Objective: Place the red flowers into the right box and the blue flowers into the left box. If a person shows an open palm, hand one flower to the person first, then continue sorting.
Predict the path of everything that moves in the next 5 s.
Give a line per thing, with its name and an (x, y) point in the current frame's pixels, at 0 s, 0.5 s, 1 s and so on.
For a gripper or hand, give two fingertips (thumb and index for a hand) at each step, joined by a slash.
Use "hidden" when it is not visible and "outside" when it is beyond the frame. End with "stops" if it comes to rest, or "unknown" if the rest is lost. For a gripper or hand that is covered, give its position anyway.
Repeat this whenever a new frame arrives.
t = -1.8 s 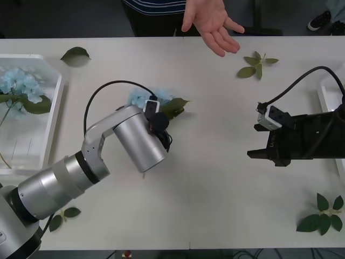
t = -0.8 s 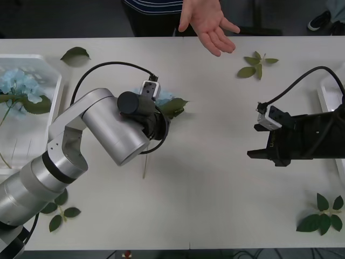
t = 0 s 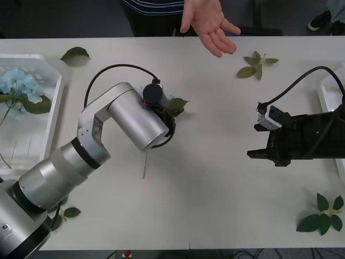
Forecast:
blue flower with stem: (155, 114) (155, 114) (156, 114) (157, 114) (158, 113) (153, 105) (156, 112) (159, 131) (160, 140) stops
human hand: (183, 31)/(220, 56) (185, 31)/(223, 56) (185, 31)/(222, 56) (184, 32)/(222, 57) (182, 32)/(220, 56) (184, 31)/(222, 55) (186, 32)/(223, 54) (186, 33)/(223, 55) (182, 33)/(219, 56) (147, 28)/(183, 60) (139, 31)/(176, 58)
robot's left gripper: (172, 125)/(144, 123) (163, 137)/(135, 133) (168, 139)/(144, 136) (158, 137)/(155, 137) (157, 137)/(156, 137) (151, 121)/(151, 121) (145, 124)/(144, 124) (154, 105)/(153, 105) (166, 66)/(165, 66) (179, 78)/(166, 74) (164, 98)/(136, 86)

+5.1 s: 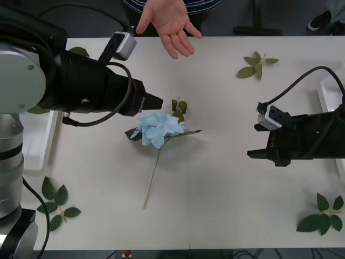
blue flower with stem: (160, 140) (160, 140) (160, 140) (160, 140) (160, 140) (160, 140) (159, 140) (158, 140) (157, 132) (157, 119) (166, 90)
human hand: (139, 32)/(176, 58) (153, 30)/(192, 55) (165, 28)/(204, 52) (164, 28)/(203, 52) (166, 28)/(203, 51) (169, 28)/(205, 50) (172, 27)/(208, 48) (175, 24)/(211, 45) (173, 22)/(208, 43) (166, 22)/(202, 43) (160, 19)/(195, 40)
robot's left gripper: (158, 103)/(129, 93) (151, 109)/(115, 99) (152, 149)/(118, 138) (160, 165)/(130, 157) (177, 165)/(148, 159) (171, 162)/(143, 156) (165, 162)/(149, 158) (157, 159)/(156, 159) (156, 160)/(155, 160) (154, 141)/(154, 141) (163, 120)/(163, 120)

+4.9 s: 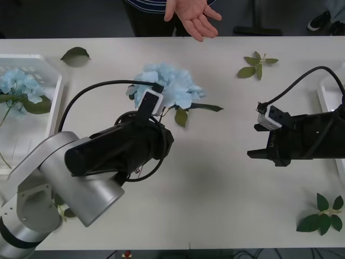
blue flower with stem: (165, 100) (171, 47) (193, 5) hidden hidden hidden hidden hidden hidden hidden hidden
human hand: (167, 20)/(202, 40) (129, 17)/(166, 37) (135, 11)/(172, 30) outside outside outside outside outside outside outside outside
robot's left gripper: (161, 127)/(160, 127) (179, 81)/(179, 81) (201, 7)/(200, 7) outside outside outside outside outside (160, 12)/outside (117, 62)/(107, 28) (105, 84)/(99, 51)

